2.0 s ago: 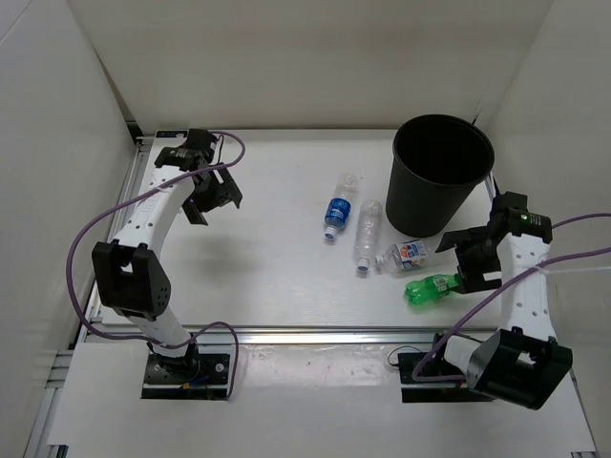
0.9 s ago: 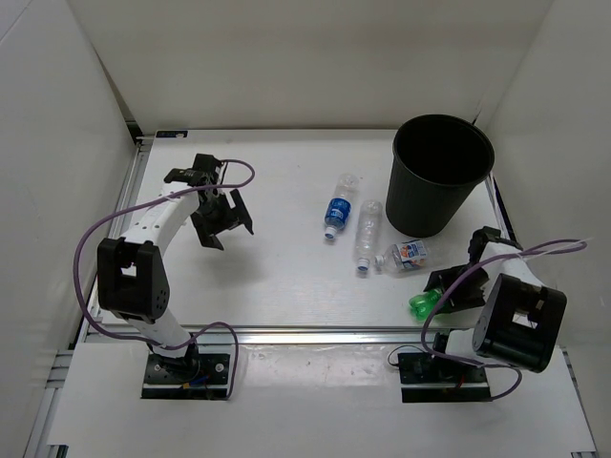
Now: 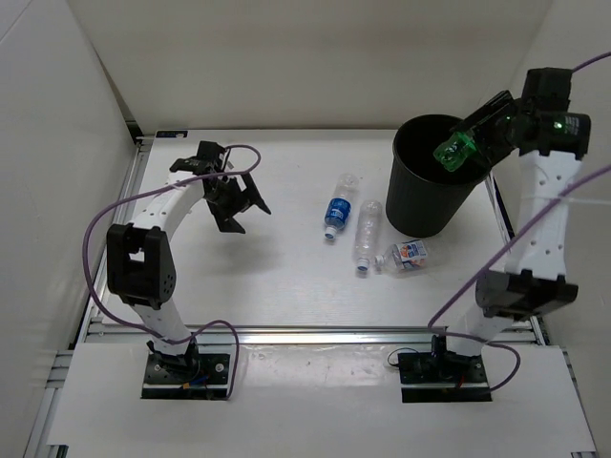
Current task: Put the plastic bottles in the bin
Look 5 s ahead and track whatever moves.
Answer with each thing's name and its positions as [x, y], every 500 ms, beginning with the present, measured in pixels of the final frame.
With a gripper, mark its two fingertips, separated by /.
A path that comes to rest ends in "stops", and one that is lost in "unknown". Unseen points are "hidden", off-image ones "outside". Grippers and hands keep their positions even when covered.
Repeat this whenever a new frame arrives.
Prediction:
green plastic bottle: [460, 149] [439, 185] hidden hidden hidden hidden hidden hidden hidden hidden hidden
short clear bottle with blue-orange label: [409, 256] [409, 256] [409, 256] [409, 258] [411, 255] [433, 213] [458, 147] [422, 170] stops
robot's left gripper: [245, 230]/[269, 211] [257, 202]/[277, 178] [256, 210]/[271, 183] [257, 216]/[272, 189] [256, 219]/[272, 192] [261, 193]/[275, 166] [275, 170]/[286, 143] [315, 162]/[335, 148] [311, 199]/[336, 192] [324, 213]/[350, 208] [325, 211]/[338, 207]
robot's right gripper: [452, 130]/[466, 153] [457, 158]/[477, 191] [423, 247]/[435, 281] [410, 238]/[422, 269] [409, 253]/[415, 269] [440, 183]/[449, 203] [460, 129]/[478, 158] [469, 122]/[492, 151] [455, 147]/[478, 176] [452, 161]/[475, 188] [452, 162]/[476, 189]

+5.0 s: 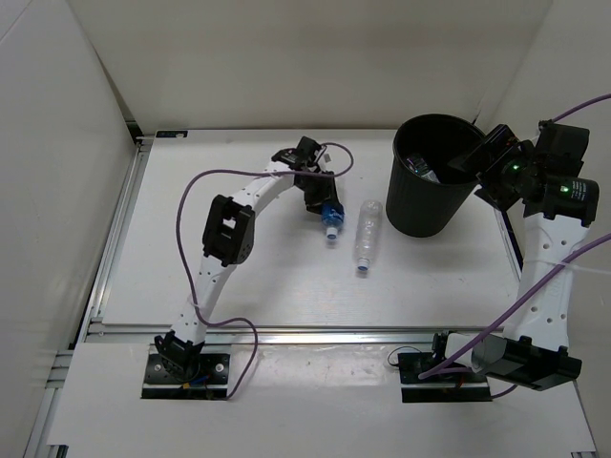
clear bottle with blue label: [331, 206] [359, 105] [391, 106] [417, 129] [433, 156] [443, 178] stops
unlabelled clear bottle: [368, 237] [368, 237] [368, 237] [368, 237] [368, 237] [368, 237] [368, 237] [366, 235] [355, 217] [348, 152] [425, 136]
robot's left gripper: [327, 214]/[340, 209] [343, 90]/[349, 80] [386, 103]/[394, 96] [426, 123]/[442, 119] [416, 137]/[442, 139] [347, 152]/[377, 165] [344, 211]/[370, 220] [359, 213]/[383, 219] [355, 218]/[370, 219] [332, 96]/[347, 91] [412, 113]/[426, 114]
robot's right gripper: [452, 162]/[476, 189] [455, 155]/[480, 183] [468, 140]/[496, 167] [455, 141]/[480, 165] [447, 145]/[470, 169] [443, 148]/[464, 172] [444, 148]/[467, 171] [448, 151]/[473, 173] [451, 147]/[478, 169] [446, 154]/[472, 177] [450, 142]/[475, 163]

